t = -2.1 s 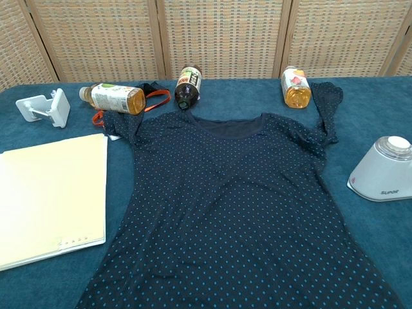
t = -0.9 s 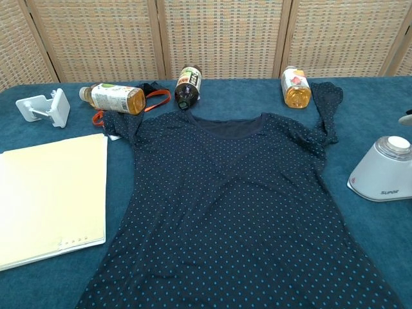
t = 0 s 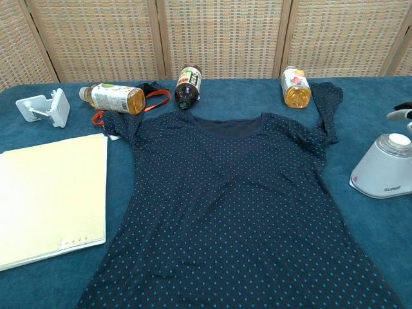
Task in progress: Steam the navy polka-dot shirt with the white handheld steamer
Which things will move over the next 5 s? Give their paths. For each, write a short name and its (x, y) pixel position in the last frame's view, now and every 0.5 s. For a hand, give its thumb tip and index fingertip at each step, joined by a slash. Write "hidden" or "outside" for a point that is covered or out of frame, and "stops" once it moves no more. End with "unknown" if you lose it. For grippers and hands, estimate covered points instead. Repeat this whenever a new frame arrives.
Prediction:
white handheld steamer: (391, 167) (391, 164) (393, 162) (373, 114) (317, 79) (223, 129) (196, 173) (227, 173) (296, 144) (301, 147) (259, 178)
right robot hand: (409, 129)/(387, 117) (411, 131)/(373, 117) (411, 153)/(396, 131) (398, 106)/(384, 90) (348, 74)/(327, 52) (245, 119)/(221, 101) (218, 160)/(194, 142) (250, 162)/(226, 144) (316, 140)/(296, 123) (323, 143)/(303, 125) (284, 167)/(257, 147)

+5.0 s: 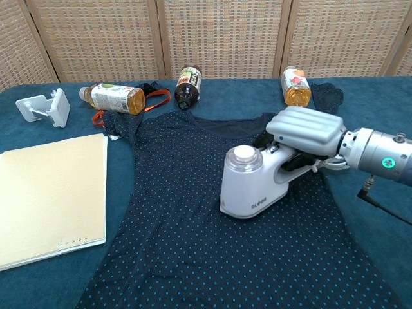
white handheld steamer: (259, 178) (248, 233) (262, 226) (281, 164) (272, 121) (264, 132) (246, 152) (223, 200) (237, 189) (266, 158) (259, 165)
right robot hand: (284, 167)/(257, 147) (277, 211)/(239, 190) (290, 205)/(254, 186) (303, 156)/(281, 137) (294, 119)/(279, 102) (285, 131)/(270, 113) (269, 150)/(250, 132) (250, 190)/(223, 169) (262, 179)/(238, 159) (290, 152)/(270, 134) (283, 161)/(263, 141)

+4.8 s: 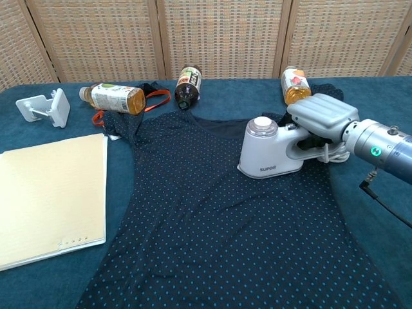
white handheld steamer: (276, 147) (234, 192) (237, 206) (272, 166) (275, 155) (248, 203) (238, 263) (254, 223) (277, 170) (306, 113) (353, 79)
right robot hand: (299, 145)/(281, 126) (260, 184)/(235, 163) (263, 193)/(235, 173) (297, 159)/(275, 141) (299, 152)/(280, 133) (276, 190)/(248, 170) (272, 237)/(230, 216) (282, 205)/(248, 184) (302, 162)/(278, 143) (329, 113)/(313, 94) (379, 82)/(366, 63)

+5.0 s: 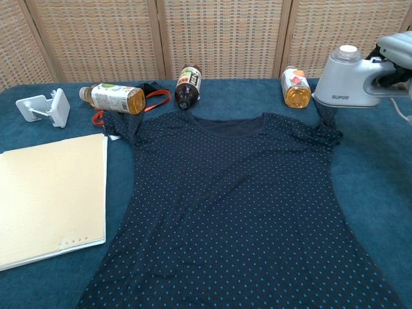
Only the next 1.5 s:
white handheld steamer: (353, 79) (374, 112) (370, 123) (367, 127)
right robot hand: (379, 82)/(366, 63) (399, 114)/(382, 87) (393, 126)/(367, 87) (395, 137)/(364, 84)

